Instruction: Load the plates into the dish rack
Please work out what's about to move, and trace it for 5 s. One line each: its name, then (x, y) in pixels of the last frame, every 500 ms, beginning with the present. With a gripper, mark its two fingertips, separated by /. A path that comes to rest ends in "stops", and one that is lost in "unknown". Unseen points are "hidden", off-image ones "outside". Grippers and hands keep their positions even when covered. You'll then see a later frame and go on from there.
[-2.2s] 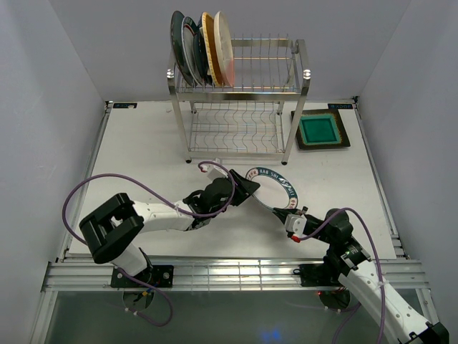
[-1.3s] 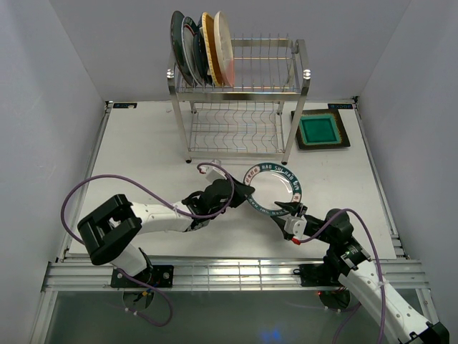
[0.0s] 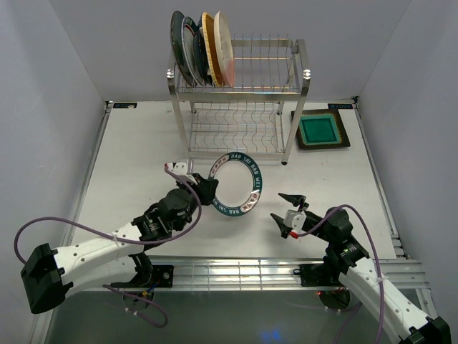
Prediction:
round white plate with green lettered rim: (235, 184) (254, 193) (258, 153) (267, 110) (279, 61) (256, 40) (248, 35) (246, 37) (240, 35) (234, 34) (231, 37)
robot's left gripper: (215, 180)/(217, 180) (234, 183)/(236, 183) (234, 141)/(236, 142) (245, 94)/(247, 95) (254, 41)/(257, 41) (243, 30)/(246, 30) (225, 17)/(228, 17) (236, 30)/(239, 30) (229, 24)/(231, 24) (227, 26)/(229, 26) (224, 27)/(227, 27)

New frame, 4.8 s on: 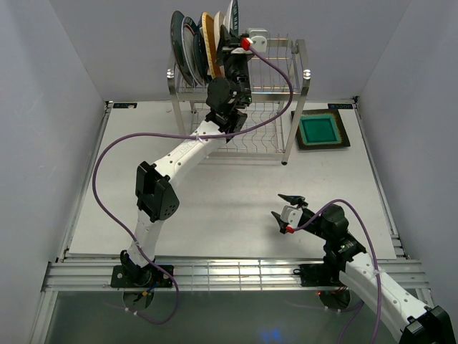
round white plate with green lettered rim: (230, 35) (231, 40) (231, 40) (233, 43) (234, 47) stops
robot's left gripper: (224, 25)/(226, 25) (225, 30)/(228, 30) (225, 30)/(227, 30) (226, 33)/(233, 33) (221, 33)/(242, 33) (223, 40)/(251, 40) (189, 80)/(219, 76) (192, 79)/(221, 75) (224, 36)/(253, 34) (208, 26)/(234, 25) (212, 36)/(236, 37)

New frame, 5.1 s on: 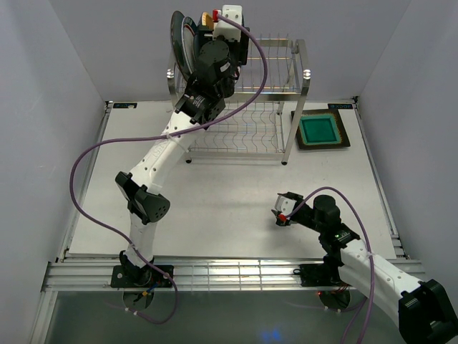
round white plate with green lettered rim: (235, 48) (235, 48) (235, 48) (235, 48) (235, 48) (235, 48) (235, 48) (235, 48) (237, 47) (242, 44) (250, 38)
robot's left gripper: (213, 36)/(237, 38) (216, 42)/(239, 44) (242, 42)/(268, 46) (222, 31)/(246, 33) (217, 34)/(239, 35) (227, 41)/(248, 43) (227, 41)/(245, 43) (229, 44)/(241, 45) (231, 46)/(232, 46) (233, 44)/(233, 44) (240, 40)/(241, 40)

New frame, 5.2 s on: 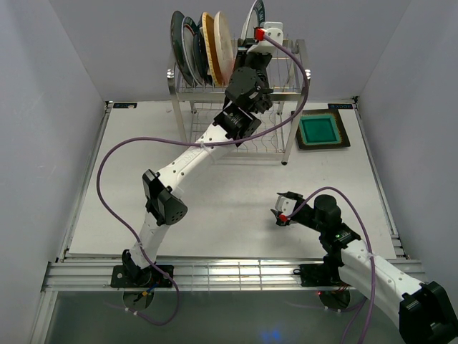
round white plate with green lettered rim: (252, 36) (246, 35) (240, 37) (238, 40) (237, 45) (236, 47) (235, 47) (233, 51) stops
robot's left gripper: (242, 39)/(242, 39) (233, 32)/(234, 32) (232, 38)/(233, 38) (231, 45)/(232, 45) (231, 46)/(232, 46) (229, 46)/(229, 46) (228, 47)/(230, 47) (216, 47)/(242, 46) (226, 65)/(258, 65) (196, 136)/(225, 136) (219, 176)/(242, 183)

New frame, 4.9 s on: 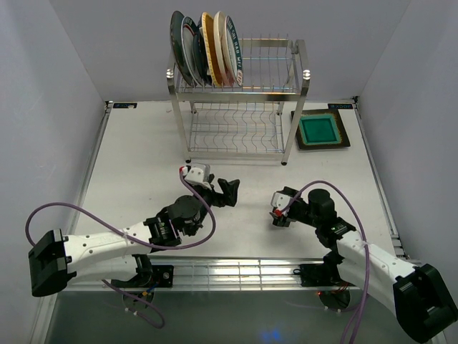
square teal plate with brown rim: (321, 129) (321, 129) (321, 129) (321, 129) (321, 129) (321, 129) (321, 129) (320, 129) (320, 130) (321, 135) (322, 149)
robot's left gripper: (215, 175)/(238, 180) (225, 181)/(247, 188) (213, 183)/(235, 191) (203, 182)/(224, 190) (206, 186)/(228, 195) (208, 188)/(230, 197) (209, 189)/(231, 198) stops
robot's right gripper: (270, 212)/(276, 192) (279, 210)/(286, 191) (302, 200)/(315, 184) (315, 172)/(331, 159) (317, 157)/(333, 144) (322, 160)/(338, 145) (327, 159)/(337, 142) (328, 151)/(335, 133) (326, 147)/(327, 145) (324, 152)/(324, 151) (326, 165)/(326, 164)

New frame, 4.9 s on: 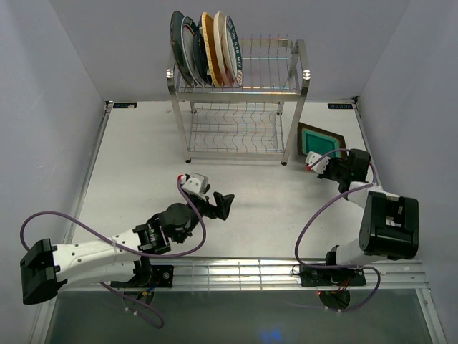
square teal plate with brown rim: (322, 145) (322, 169) (314, 183) (306, 194) (303, 200) (303, 203) (303, 204) (303, 205) (303, 205) (298, 205) (296, 204)
robot's left gripper: (210, 185)/(233, 194) (219, 190)/(241, 198) (231, 197)/(250, 197) (250, 206)/(265, 197) (253, 201)/(264, 186) (259, 211)/(267, 195) (272, 208)/(279, 191) (281, 206)/(282, 202) (279, 207)/(279, 207) (274, 209)/(274, 209) (275, 208)/(275, 208)
robot's right gripper: (325, 162)/(326, 161) (325, 186)/(325, 186) (316, 197)/(316, 197) (310, 203)/(310, 203) (308, 212)/(308, 212) (307, 215)/(307, 215) (307, 217)/(307, 217) (306, 218)/(306, 218) (305, 220)/(306, 218) (304, 225)/(307, 212) (303, 229)/(306, 211)

